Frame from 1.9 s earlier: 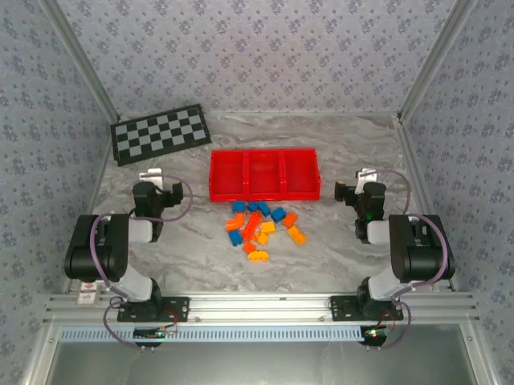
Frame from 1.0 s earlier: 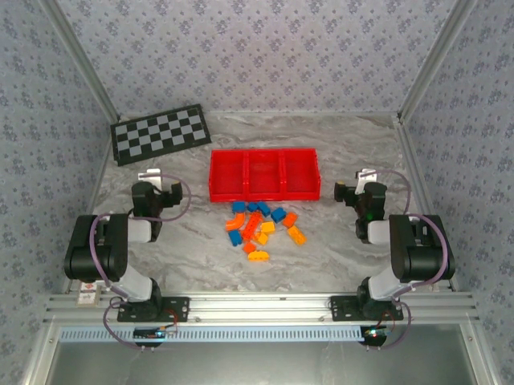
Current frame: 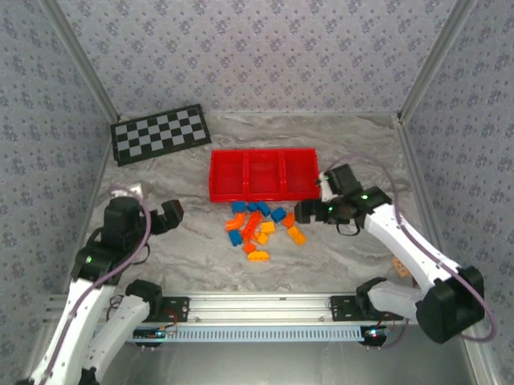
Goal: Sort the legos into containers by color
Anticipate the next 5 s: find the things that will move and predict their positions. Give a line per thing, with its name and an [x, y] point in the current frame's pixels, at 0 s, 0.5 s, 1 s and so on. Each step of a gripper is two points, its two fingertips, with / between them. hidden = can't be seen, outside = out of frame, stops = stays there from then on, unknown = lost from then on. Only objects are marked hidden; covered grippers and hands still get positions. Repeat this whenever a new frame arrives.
long yellow brick: [296, 235] [296, 235] [296, 235] [295, 235] hidden [301, 175] [299, 174] [295, 174] stops
robot's left gripper: [146, 214]/[175, 204] [146, 223]/[174, 213] [149, 223]/[178, 214] stops
robot's right gripper: [300, 215]/[326, 215] [291, 242]/[311, 232] [291, 243]/[307, 233] [290, 241]/[299, 234] [285, 219]/[292, 215] [299, 179]/[307, 177] [294, 171]/[301, 170] [291, 173]/[301, 171] [289, 170]/[302, 168] [295, 175]/[320, 176] [294, 209]/[318, 217]

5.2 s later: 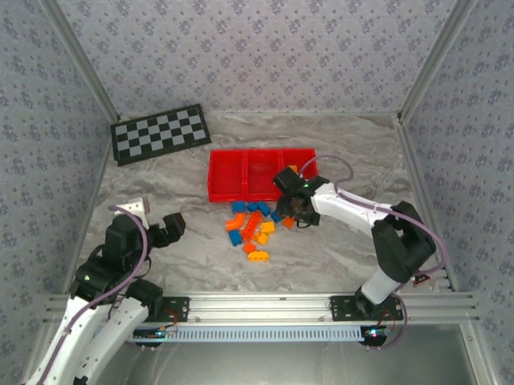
small orange brick: [289, 219] [289, 219] [289, 219] [289, 219] [289, 219] [289, 219] [289, 219] [290, 219] [296, 221] [300, 221] hidden
robot's right gripper: [285, 212]/[309, 218] [283, 213]/[303, 218] [286, 217]/[304, 221] [281, 214]/[299, 218] [282, 214]/[299, 218] [286, 216]/[304, 220] [284, 217]/[301, 221] [284, 216]/[301, 220] [292, 221]/[308, 223] [299, 222]/[307, 222] [284, 197]/[291, 196]

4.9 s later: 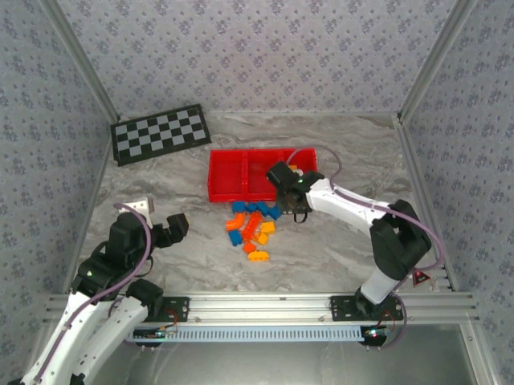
chunky yellow brick: [267, 228] [267, 228] [267, 228] [267, 228] [267, 228] [267, 228] [267, 228] [268, 228] [268, 229] [275, 216] [287, 194]
robot's right gripper: [288, 206]/[296, 206] [261, 172]/[269, 171] [255, 178]/[264, 177] [253, 177]/[265, 175] [261, 187]/[280, 186] [262, 213]/[282, 211] [260, 225]/[281, 221] [258, 226]/[277, 222] [262, 228]/[275, 225] [265, 224]/[276, 223] [277, 201]/[287, 199]

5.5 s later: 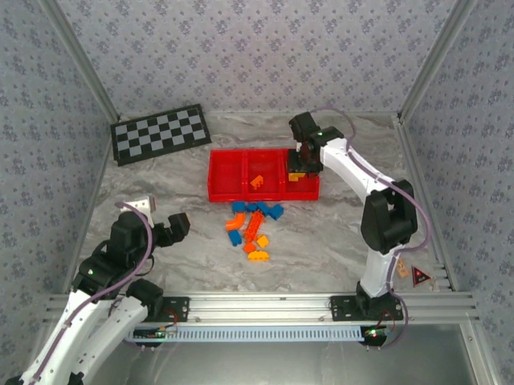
chunky yellow brick: [298, 172] [298, 176] [298, 180] [299, 184] stops
rounded yellow brick: [258, 256] [258, 256] [258, 256] [258, 256] [258, 256] [258, 256] [258, 256] [258, 256] [258, 257] [258, 257] [263, 242]
robot's right gripper: [294, 169]/[303, 169] [294, 176]/[302, 176] [293, 177]/[304, 177] [291, 179]/[306, 179] [282, 185]/[307, 184] [265, 237]/[288, 222] [261, 269]/[266, 240] [256, 265]/[257, 237] [256, 266]/[256, 245] [259, 263]/[259, 255] [258, 251]/[258, 244]

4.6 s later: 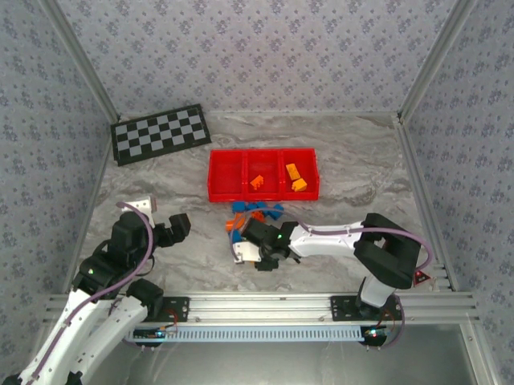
rounded yellow brick: [258, 257] [268, 229] [294, 164] [298, 158] [301, 167] [301, 170] stops
robot's right gripper: [259, 262]/[259, 255] [260, 236]/[261, 229] [292, 170]/[297, 167] [294, 152]/[299, 151] [302, 167]/[308, 166] [296, 172]/[307, 169] [295, 169]/[306, 165] [294, 164]/[312, 163] [282, 198]/[306, 193] [270, 221]/[288, 209] [270, 215]/[285, 204]

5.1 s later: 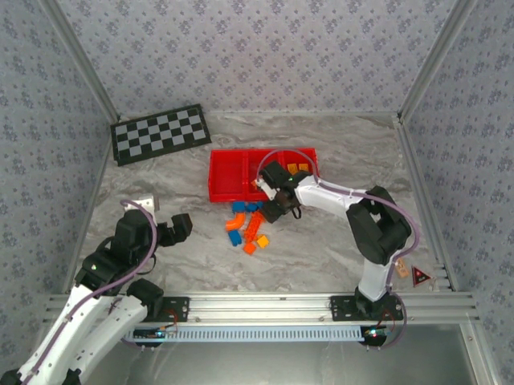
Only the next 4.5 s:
robot's left gripper: [155, 223]/[185, 217] [172, 224]/[199, 222] [184, 228]/[210, 230] [175, 224]/[203, 225] [169, 223]/[198, 223] [169, 224]/[198, 224] [171, 225]/[199, 225] stops
robot's right gripper: [270, 215]/[284, 204] [272, 218]/[284, 209] [275, 216]/[283, 209] [241, 169]/[250, 162] [225, 178]/[233, 171] [223, 179]/[236, 167] [234, 182]/[250, 172] [263, 201]/[279, 194] [261, 211]/[275, 205] [263, 214]/[274, 208]

